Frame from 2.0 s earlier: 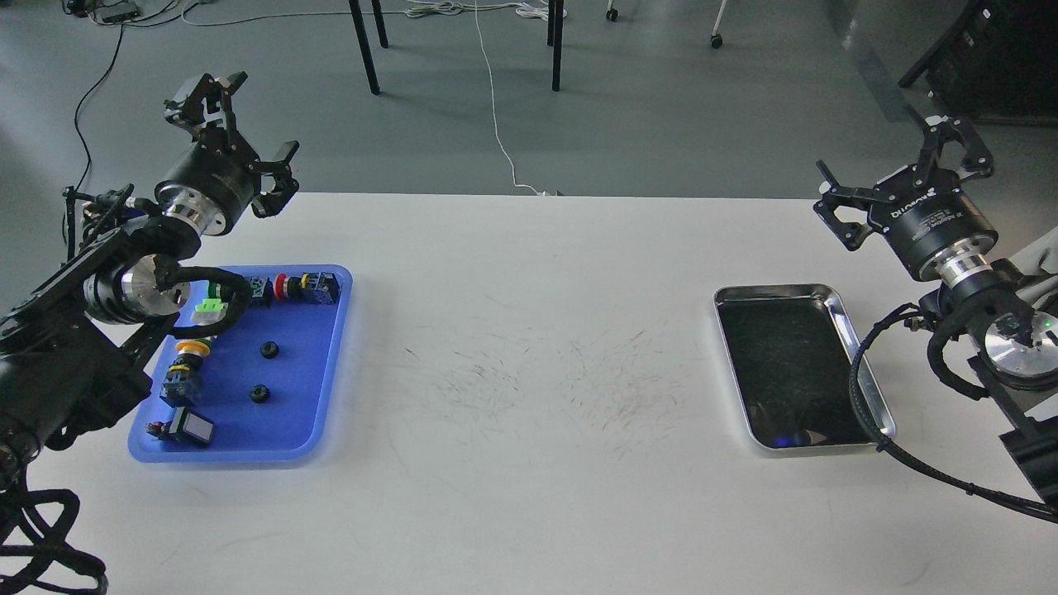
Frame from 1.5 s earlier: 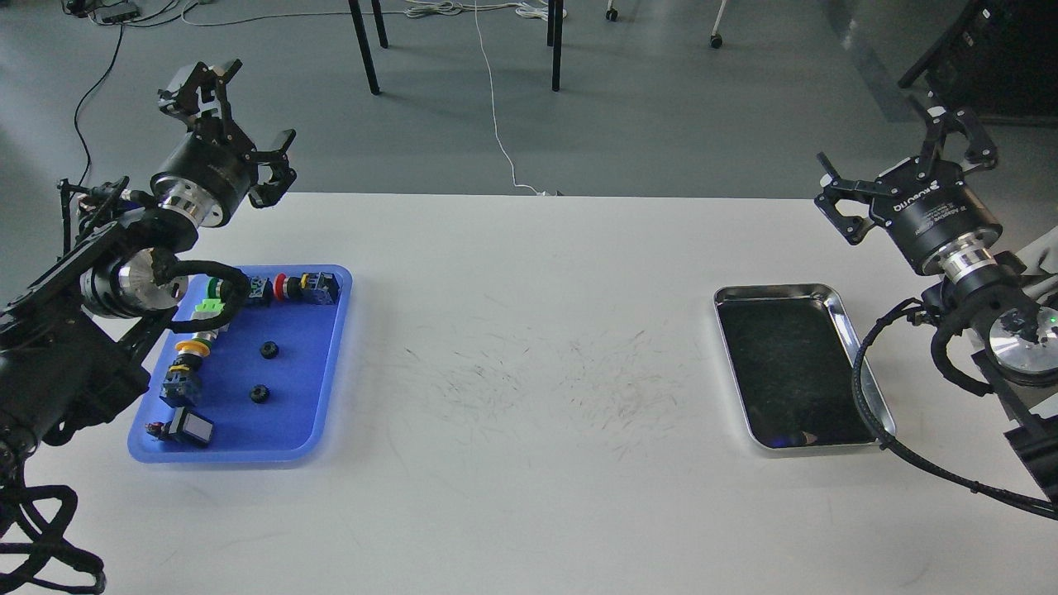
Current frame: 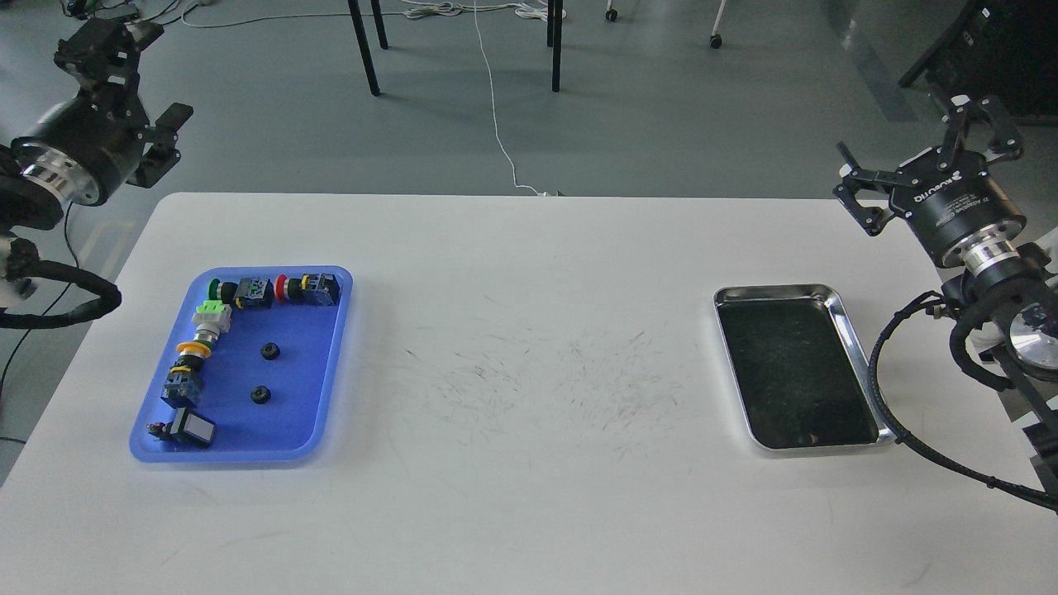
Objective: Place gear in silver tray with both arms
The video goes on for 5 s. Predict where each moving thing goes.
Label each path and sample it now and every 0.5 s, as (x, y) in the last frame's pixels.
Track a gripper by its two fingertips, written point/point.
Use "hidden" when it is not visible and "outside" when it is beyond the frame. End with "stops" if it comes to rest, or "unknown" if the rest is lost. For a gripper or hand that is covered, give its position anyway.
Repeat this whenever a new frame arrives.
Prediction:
small black gear: (269, 349) (269, 349) (269, 349) (269, 349) (269, 349) (269, 349) (269, 349) (264, 344) (261, 316) (354, 268) (540, 335)
robot's left gripper: (160, 34)/(194, 109) (167, 76)/(155, 141) (246, 273)/(182, 259) (293, 331)/(237, 304) (298, 349)/(247, 327) (285, 353)/(248, 336) (280, 357)/(243, 341) (264, 360)/(249, 354) (257, 347)/(250, 345) (372, 210)/(364, 205) (624, 343)/(617, 337)
robot's right gripper: (925, 89)/(841, 142) (949, 59)/(858, 118) (940, 75)/(853, 133) (934, 111)/(852, 165) (935, 118)/(853, 172) (934, 119)/(852, 173) (937, 118)/(855, 171) (941, 113)/(857, 166) stops

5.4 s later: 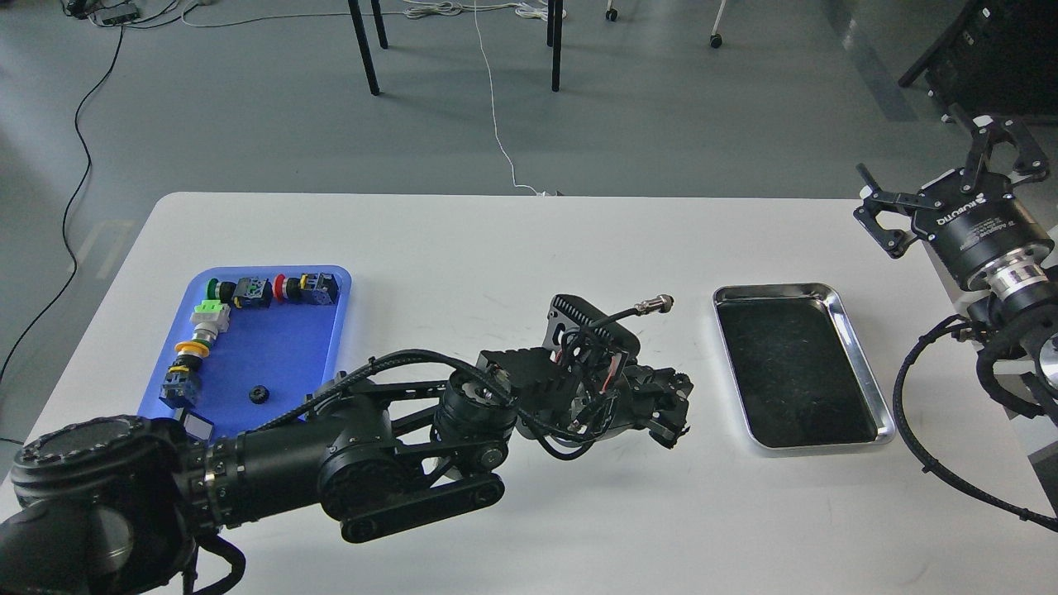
small black gear: (681, 385) (651, 399) (641, 415) (633, 427) (626, 425) stops
robot's left gripper: (683, 386)/(676, 380) (639, 391)/(631, 386) (638, 412)/(628, 407) (647, 434)/(621, 417) (671, 394)/(609, 366) (499, 112)/(468, 167) (166, 39)/(213, 115) (142, 116)/(209, 174) (159, 132)/(223, 188) (145, 143)/(209, 198) (127, 135)/(194, 192)
robot's right gripper: (952, 108)/(866, 162) (955, 101)/(867, 155) (952, 107)/(865, 161) (951, 111)/(863, 165) (949, 112)/(862, 166) (944, 99)/(856, 154) (935, 28)/(848, 101) (915, 9)/(842, 97) (724, 137)/(735, 207) (636, 390)/(695, 377) (617, 421)/(675, 399)

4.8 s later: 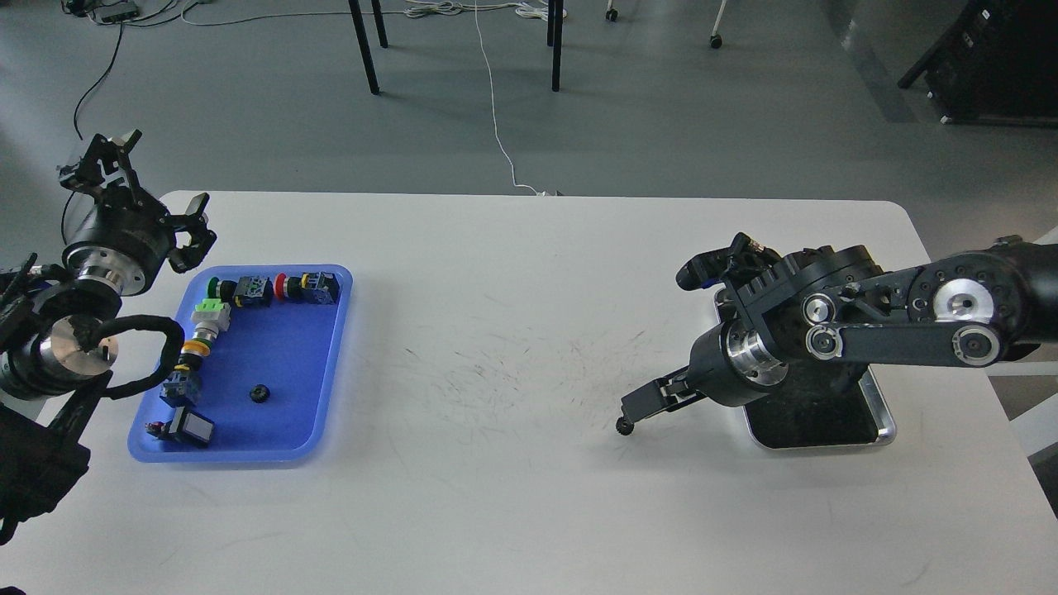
small black gear: (623, 425) (623, 425) (623, 425) (622, 426) (621, 420) (669, 331) (749, 292) (802, 349) (799, 340) hidden hidden
robot's left gripper: (133, 138)/(199, 194) (124, 133)/(191, 190) (115, 132)/(182, 188) (112, 130)/(180, 187) (111, 129)/(179, 186) (102, 126)/(171, 183) (115, 131)/(182, 188) (119, 134)/(186, 190) (114, 132)/(182, 188) (90, 123)/(158, 182) (42, 53)/(104, 132)
robot's right gripper: (629, 412)/(688, 391) (618, 439)/(673, 414) (602, 440)/(648, 415) (616, 435)/(642, 419) (634, 427)/(635, 426) (621, 319)/(622, 319) (811, 308)/(812, 308) (802, 356)/(804, 356) (786, 351)/(824, 354) (757, 246)/(806, 263) (790, 56)/(774, 128)

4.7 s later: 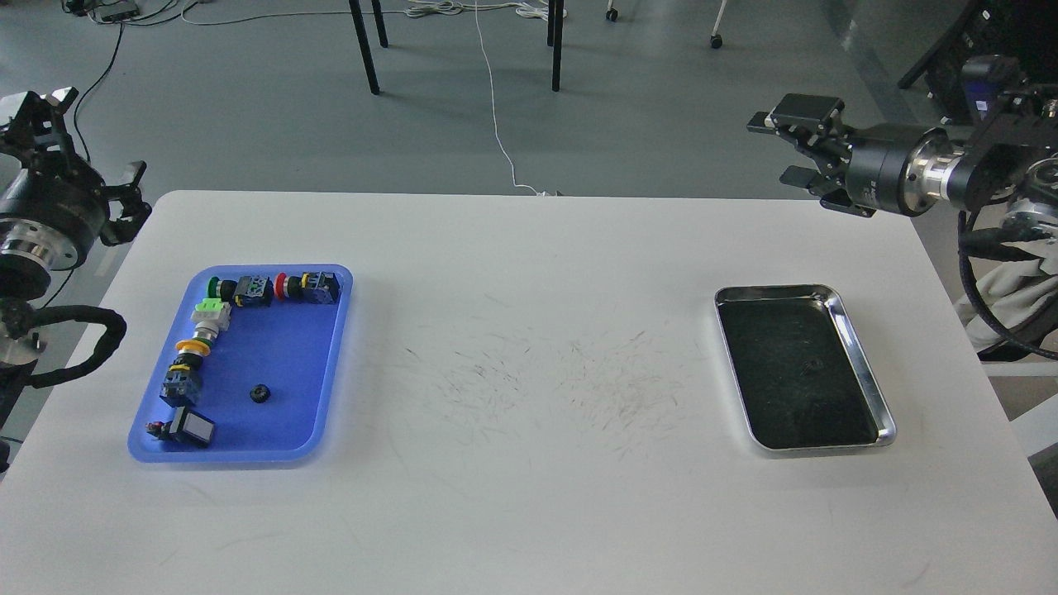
small black gear: (260, 393) (260, 393) (260, 393) (260, 393) (260, 393) (260, 393) (262, 395) (278, 356) (399, 277) (629, 330) (632, 420)
robot's left gripper: (67, 97)/(134, 162) (46, 16)/(91, 108) (206, 239)/(151, 263) (246, 372)/(182, 346) (294, 399)/(241, 368) (294, 403)/(253, 379) (277, 399)/(255, 386) (276, 388)/(269, 384) (380, 252)/(372, 247) (656, 329)/(647, 324) (638, 415)/(629, 411)
robot's right gripper: (754, 123)/(784, 173) (834, 51)/(776, 114) (867, 191)/(800, 228) (845, 199)/(779, 237) (840, 207)/(775, 245) (843, 209)/(779, 248) (841, 211)/(776, 249) (843, 210)/(778, 250) (854, 203)/(788, 243) (872, 192)/(805, 234) (871, 192)/(804, 234)

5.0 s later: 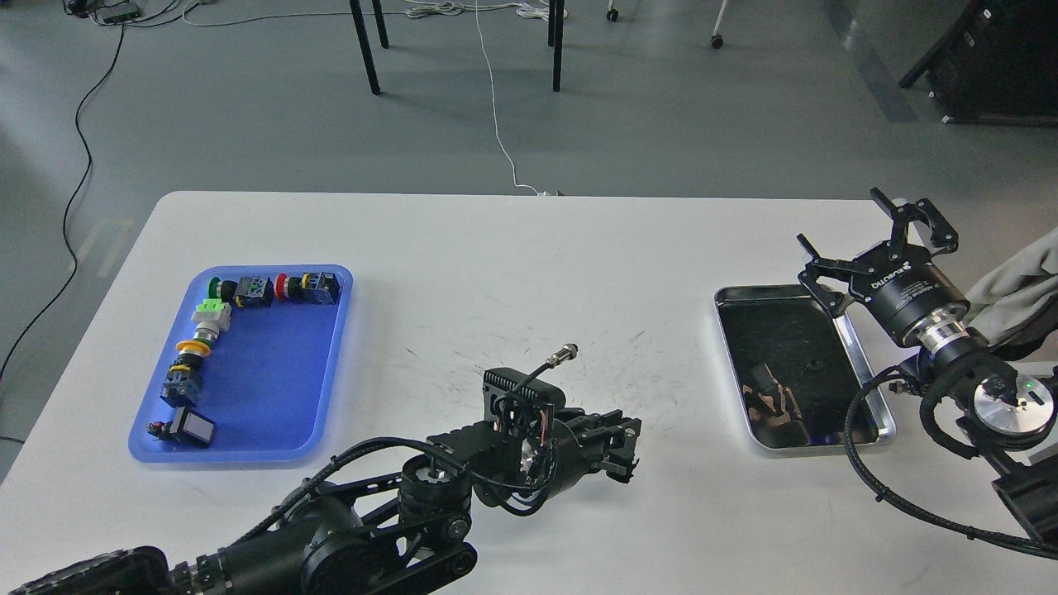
small black gear: (628, 428) (627, 437) (623, 440) (623, 440) (623, 440) (623, 440) hidden hidden (615, 440) (625, 413) (699, 298)
robot's left gripper: (636, 422)/(627, 418) (650, 439)/(619, 425) (663, 375)/(603, 358) (397, 79)/(373, 130) (177, 134)/(220, 200) (165, 126)/(224, 187) (160, 125)/(218, 187) (160, 126)/(219, 188) (156, 126)/(214, 188) stops
robot's right gripper: (871, 192)/(804, 234) (874, 191)/(806, 233) (859, 172)/(791, 219) (751, 122)/(704, 199) (581, 281)/(619, 334) (562, 452)/(625, 444) (580, 458)/(638, 432) (589, 460)/(639, 436) (607, 447)/(630, 434) (615, 429)/(617, 428) (698, 302)/(700, 302)

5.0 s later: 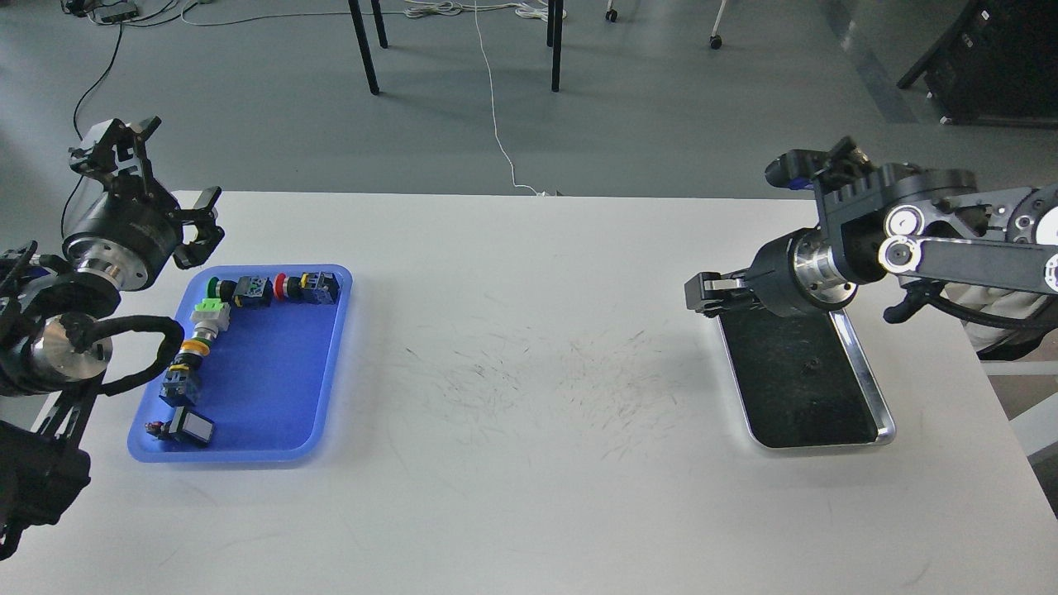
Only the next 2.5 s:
small black gear: (701, 296) (775, 360) hidden hidden hidden hidden
robot's left gripper: (151, 124)/(210, 186) (158, 123)/(215, 186) (159, 123)/(216, 186) (159, 122)/(214, 185) (132, 93)/(190, 158) (195, 124)/(251, 181)
robot's right gripper: (703, 303)/(704, 303) (785, 380)/(786, 380) (757, 381)/(811, 387) (735, 238)/(783, 268) (858, 3)/(819, 82) (832, 126)/(766, 175)

